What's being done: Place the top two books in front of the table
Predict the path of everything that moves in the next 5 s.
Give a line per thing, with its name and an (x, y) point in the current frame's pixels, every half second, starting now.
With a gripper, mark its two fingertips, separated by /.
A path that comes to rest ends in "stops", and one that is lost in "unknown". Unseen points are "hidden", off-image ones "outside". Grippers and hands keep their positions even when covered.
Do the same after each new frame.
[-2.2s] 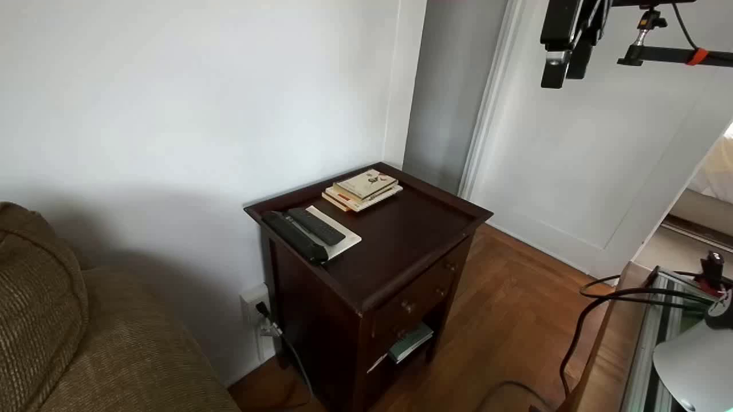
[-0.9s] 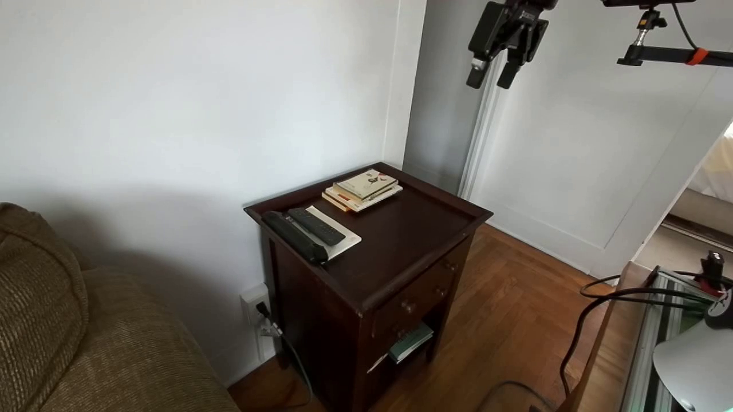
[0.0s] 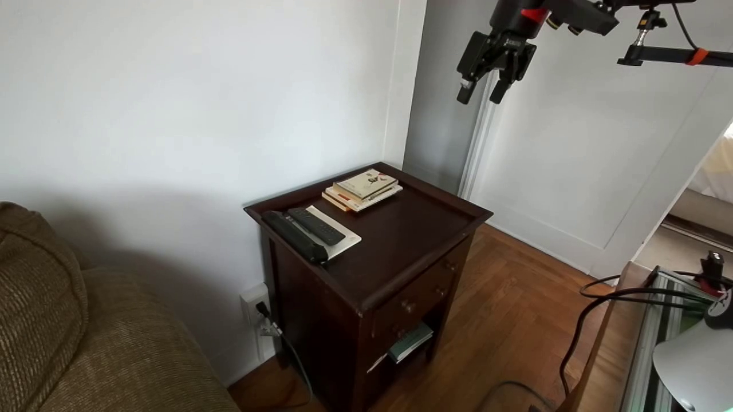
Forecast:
gripper: (493, 102)/(463, 104) (484, 134)/(453, 139) (454, 150)/(424, 156) (455, 147)/(425, 153) (451, 148)/(422, 153) (425, 153)/(399, 159) (397, 162)/(372, 167) (381, 168)/(364, 173) (366, 176)/(362, 177) (364, 182)/(363, 182) (363, 183)/(363, 183)

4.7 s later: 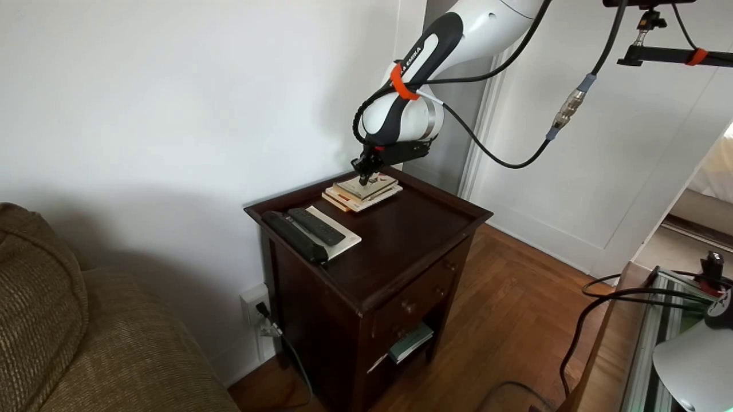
beige paperback book: (365, 184) (365, 184) (366, 185) (371, 188) (375, 192) (383, 199) (389, 204) (396, 209) (401, 213) stops
gripper: (363, 183)/(363, 183) (364, 183)/(364, 183) (370, 185)/(370, 185) (375, 188)/(374, 188) (379, 191)/(379, 191) (388, 201)/(388, 201) (399, 209)/(399, 209) (413, 217)/(413, 218) (420, 218)/(418, 218) (410, 191)/(391, 194) (404, 202)/(392, 204)

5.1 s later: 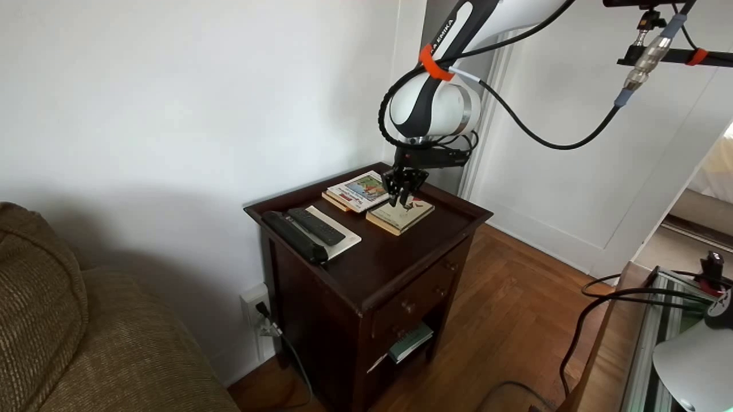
gripper: (403, 203)/(393, 205) (398, 210)/(398, 210) (404, 214)/(404, 214) (410, 216)/(410, 216) (412, 218)/(412, 218) (412, 218)/(412, 218) (409, 220)/(409, 220) (406, 215)/(400, 215) (399, 189)/(375, 190) (392, 183)/(363, 192) (393, 183)/(364, 191)

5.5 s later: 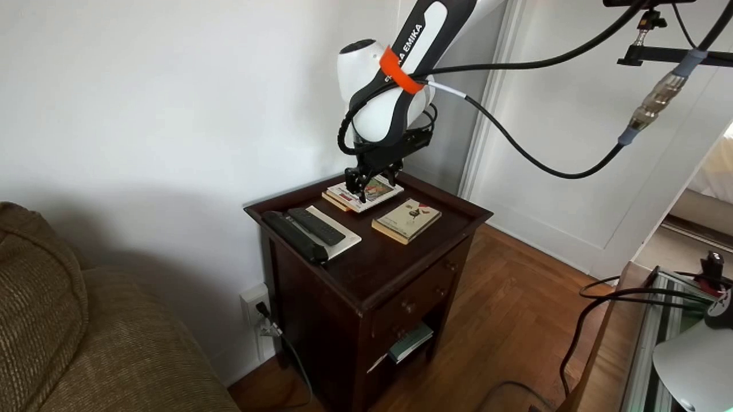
white book with colorful cover picture: (365, 191) (365, 191) (365, 191) (365, 191) (365, 191) (365, 191) (366, 189) (368, 186) (377, 188) (386, 190) (393, 193)
gripper: (391, 184)/(365, 200) (383, 184)/(362, 207) (377, 185)/(358, 211) (371, 187)/(355, 213) (368, 195)/(358, 212) (365, 203)/(362, 209) (365, 198)/(363, 204) (370, 190)/(368, 195) (381, 186)/(380, 190) (392, 185)/(391, 190) (391, 189)/(391, 194)

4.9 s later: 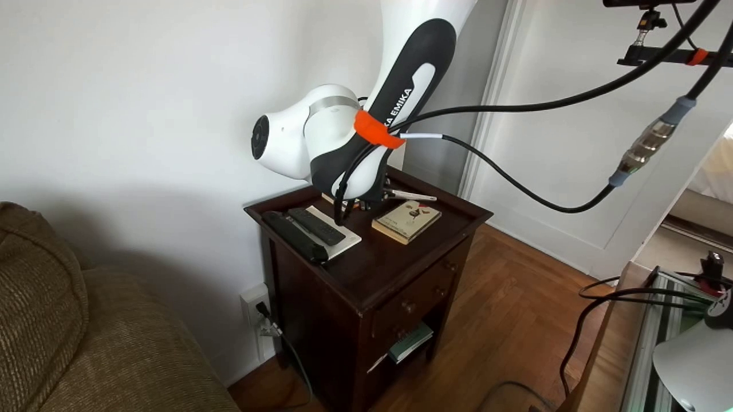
white book with colorful cover picture: (393, 192) (395, 195) (407, 201) (412, 203) (410, 207) (409, 211) stops
gripper: (392, 188)/(391, 192) (393, 194)/(393, 198) (408, 200)/(409, 205) (413, 203)/(413, 208) (406, 212)/(406, 217) (397, 221)/(396, 226) (395, 223)/(394, 228) (393, 225)/(394, 230) (394, 225)/(395, 234) (389, 207)/(390, 235) (396, 173)/(391, 204)

